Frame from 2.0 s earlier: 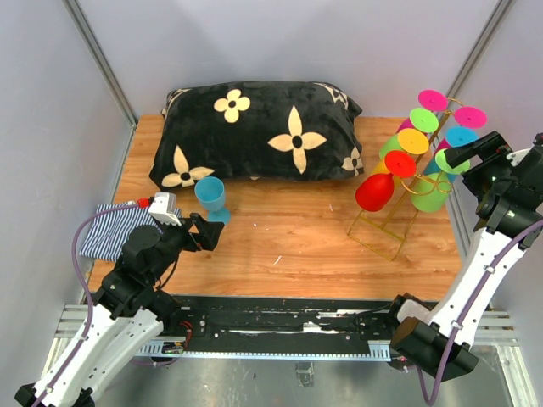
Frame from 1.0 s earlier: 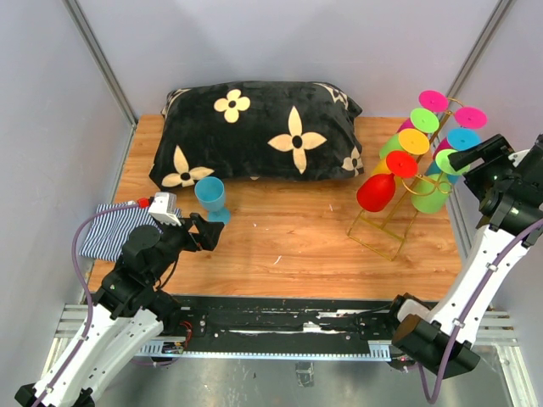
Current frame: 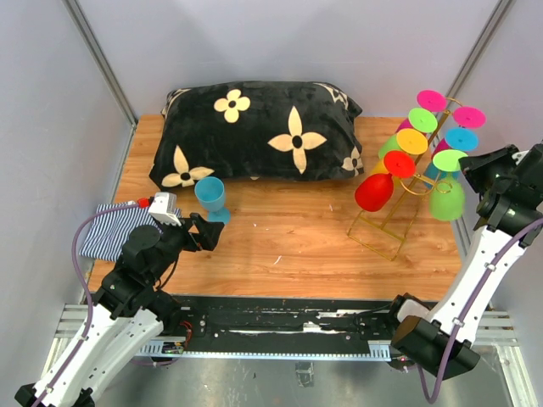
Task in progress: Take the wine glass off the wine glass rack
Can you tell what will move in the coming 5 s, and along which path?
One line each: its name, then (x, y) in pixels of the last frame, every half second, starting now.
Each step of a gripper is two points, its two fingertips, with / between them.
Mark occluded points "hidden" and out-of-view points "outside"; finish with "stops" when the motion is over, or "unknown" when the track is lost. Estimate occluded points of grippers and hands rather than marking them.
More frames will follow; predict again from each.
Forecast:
green wine glass: (447, 189) (465, 191) (474, 193) (488, 188) (442, 163) (380, 176) (347, 193) (306, 218) (283, 226) (276, 229) (275, 238)
robot's left gripper: (195, 219)/(222, 221) (195, 219)/(222, 221) (195, 219)/(222, 221) (194, 219)/(221, 221) (192, 218)/(219, 221) (192, 218)/(219, 220) (208, 214)/(228, 222) (236, 223)/(244, 235) (256, 244)/(258, 257) (265, 252)/(265, 253) (264, 257)/(264, 257)
robot's right gripper: (463, 160)/(464, 161) (470, 161)/(471, 162) (479, 165)/(479, 166) (488, 161)/(488, 161) (425, 160)/(426, 160) (379, 185)/(379, 185) (352, 196)/(352, 196) (284, 236)/(284, 236) (275, 237)/(276, 237) (272, 242)/(273, 242) (278, 264)/(281, 251)

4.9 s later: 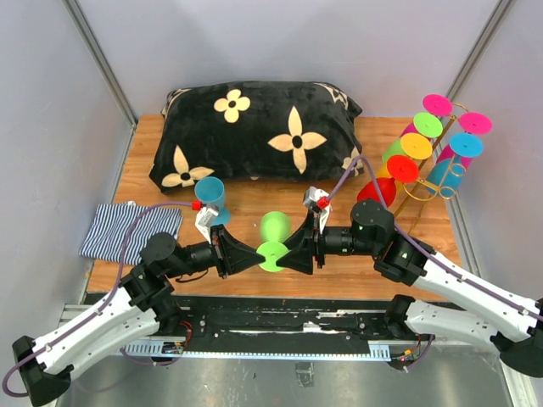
green wine glass: (275, 237) (273, 245) (271, 253) (270, 258) (268, 262) (265, 264) (257, 240) (251, 208) (249, 194) (249, 190) (249, 189)
robot's left gripper: (264, 257)/(264, 257) (263, 259)/(264, 261) (242, 238)/(254, 258) (245, 233)/(257, 252) (257, 246)/(265, 261) (263, 267)/(263, 268) (254, 237)/(255, 238) (261, 206)/(261, 206) (265, 191)/(265, 191) (262, 191)/(262, 191) (255, 189)/(266, 194)
robot's right gripper: (277, 262)/(280, 248) (273, 262)/(273, 262) (282, 281)/(282, 280) (290, 287)/(290, 287) (289, 287)/(289, 287) (292, 293)/(291, 291) (295, 300)/(291, 280) (296, 302)/(298, 261) (296, 308)/(299, 269) stops

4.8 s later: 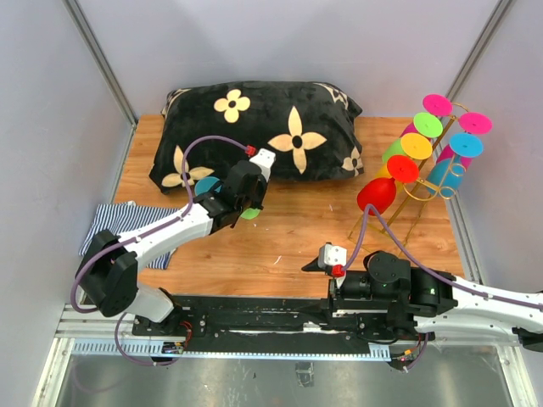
robot's left gripper: (259, 189)/(263, 191) (238, 167)/(268, 177) (206, 191)/(237, 200) (180, 209)/(210, 214) (182, 214)/(211, 218) stops
robot's right gripper: (296, 307)/(301, 270) (297, 301)/(304, 264) (303, 281)/(315, 245) (315, 198)/(350, 167) (396, 135)/(444, 126) (451, 133)/(494, 145) (459, 133)/(479, 155) (465, 146)/(481, 167) (474, 137)/(483, 155) (476, 140)/(481, 149) (474, 146)/(478, 153)

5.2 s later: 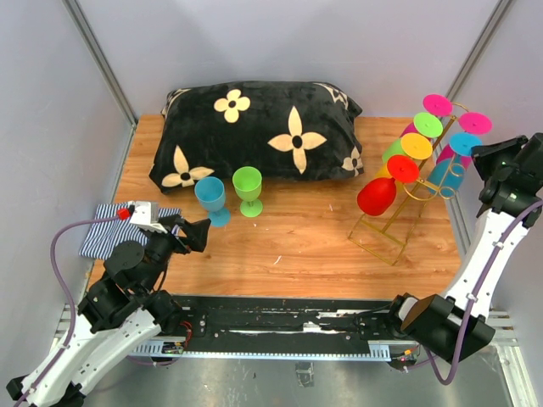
blue wine glass: (451, 168) (468, 172) (473, 174) (478, 175) (483, 176) (485, 175) (482, 172) (442, 150) (382, 160) (342, 185) (293, 224)
robot's left gripper: (179, 215)/(209, 218) (179, 215)/(209, 218) (180, 215)/(209, 218) (180, 215)/(210, 218) (181, 215)/(210, 218) (181, 215)/(211, 218) (180, 215)/(210, 218) (179, 215)/(209, 217) (180, 215)/(209, 217) (186, 214)/(214, 216) (210, 210)/(226, 220)
robot's right gripper: (476, 148)/(478, 152) (481, 147)/(481, 148) (484, 149)/(484, 149) (490, 150)/(491, 150) (495, 150)/(495, 150) (495, 154)/(496, 154) (481, 155)/(481, 155) (435, 145)/(435, 145) (389, 166)/(389, 165) (358, 189)/(358, 189) (294, 230)/(294, 230)

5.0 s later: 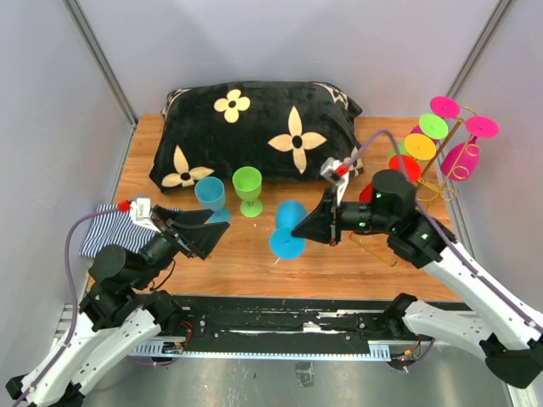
blue wine glass: (290, 226) (292, 229) (296, 225) (296, 225) (292, 233) (283, 239) (279, 241) (274, 238) (270, 235) (269, 264) (263, 269)
robot's left gripper: (213, 211)/(228, 221) (256, 236)/(262, 246) (269, 245)/(273, 253) (265, 241)/(270, 249) (264, 239)/(270, 246) (270, 246)/(271, 247) (268, 250)/(268, 250) (265, 250)/(265, 250) (255, 240)/(262, 253) (227, 227)/(243, 240) (251, 242)/(263, 254)
robot's right gripper: (292, 232)/(292, 232) (289, 236)/(289, 236) (287, 231)/(287, 231) (288, 229)/(288, 229) (287, 234)/(287, 234) (282, 239)/(282, 239) (282, 256)/(286, 246) (274, 265)/(275, 261) (270, 264)/(270, 263) (284, 301)/(284, 301) (281, 299)/(281, 299)

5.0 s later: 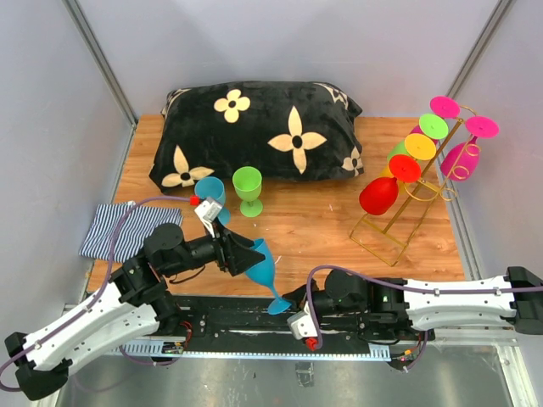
blue wine glass: (263, 269) (255, 261) (244, 251) (224, 234) (221, 229) (223, 225) stops
robot's left gripper: (253, 244)/(264, 255) (263, 262)/(263, 263) (255, 251)/(256, 252) (230, 225)/(230, 225) (232, 219)/(232, 219) (235, 215)/(236, 215) (234, 213)/(238, 214) (226, 212)/(236, 214) (210, 205)/(239, 211) (196, 197)/(227, 201) (174, 205)/(205, 205)
robot's right gripper: (282, 299)/(282, 299) (284, 299)/(284, 298) (287, 307)/(282, 288) (287, 304)/(285, 280) (282, 291)/(287, 260) (283, 288)/(290, 255) (285, 288)/(293, 254) (285, 289)/(293, 254) (285, 285)/(297, 249) (279, 258)/(300, 223) (316, 162)/(352, 138)

